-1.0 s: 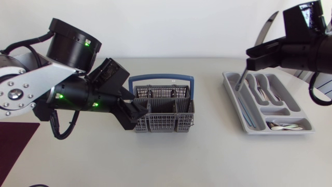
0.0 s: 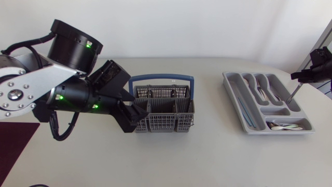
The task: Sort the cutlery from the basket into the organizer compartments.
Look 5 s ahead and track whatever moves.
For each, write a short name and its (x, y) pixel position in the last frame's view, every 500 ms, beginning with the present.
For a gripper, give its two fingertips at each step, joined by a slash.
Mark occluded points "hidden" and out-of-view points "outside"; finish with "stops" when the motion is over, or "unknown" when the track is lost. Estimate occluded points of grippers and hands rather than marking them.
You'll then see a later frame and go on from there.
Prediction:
silver table knife: (301, 85) (293, 87) (278, 87) (275, 91) (274, 92) (274, 92) (274, 92) hidden hidden (274, 92) (274, 92)
robot's left gripper: (134, 103)/(148, 120) (135, 104)/(149, 121) (135, 104)/(149, 121) (117, 96)/(131, 111) (105, 103)/(118, 115) (116, 108)/(127, 120) (118, 108)/(129, 119) (115, 102)/(127, 114) (95, 92)/(112, 106) (79, 92)/(99, 108) (58, 87)/(85, 101)
robot's right gripper: (298, 82)/(298, 82) (289, 84)/(289, 84) (275, 90)/(276, 90) (273, 84)/(283, 83) (223, 94)/(232, 90) (196, 109)/(205, 104) (193, 110)/(202, 105) (201, 107)/(213, 101) (222, 107)/(243, 96) (248, 107)/(274, 96) (257, 111)/(286, 101)

